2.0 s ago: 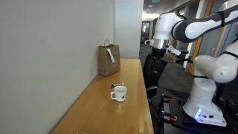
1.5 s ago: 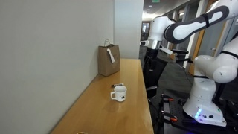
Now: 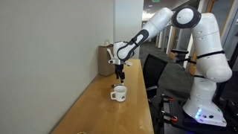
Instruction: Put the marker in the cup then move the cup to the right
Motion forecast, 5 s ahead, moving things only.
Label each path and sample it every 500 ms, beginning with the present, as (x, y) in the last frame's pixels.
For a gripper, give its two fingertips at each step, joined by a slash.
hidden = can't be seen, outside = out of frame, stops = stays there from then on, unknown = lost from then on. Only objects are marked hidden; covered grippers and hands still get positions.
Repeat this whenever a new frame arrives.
black and white marker: (118, 85) (118, 85) (118, 85) (117, 85) (117, 84) (120, 79) (119, 81) (117, 84) (117, 84) (117, 86) (118, 92)
gripper: (118, 79)/(122, 82) (116, 81)/(120, 85) (115, 85)/(119, 88) (116, 86)/(117, 86) (115, 85)/(116, 86) (118, 79)/(119, 80) (117, 84)/(118, 85) (115, 84)/(116, 85) (116, 84)/(117, 85) (116, 86)/(117, 87) (114, 85)/(118, 88)

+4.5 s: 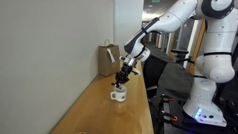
black and white marker: (117, 86) (118, 92) (118, 92) (118, 92) (118, 92) (118, 92) (118, 92) (116, 89) (114, 84) (112, 78) (113, 78)
white mug: (120, 93) (120, 93) (120, 93) (120, 93) (120, 93) (120, 93) (120, 93) (118, 91) (115, 86) (112, 79) (112, 80)
gripper: (116, 86)/(117, 87) (114, 85)/(118, 88) (120, 88)/(127, 94) (122, 84)/(131, 89) (125, 86)/(136, 88) (122, 87)/(133, 89) (121, 91)/(129, 92) (122, 92)/(125, 93) (120, 86)/(121, 86) (114, 80)/(114, 81) (112, 81)/(112, 81)

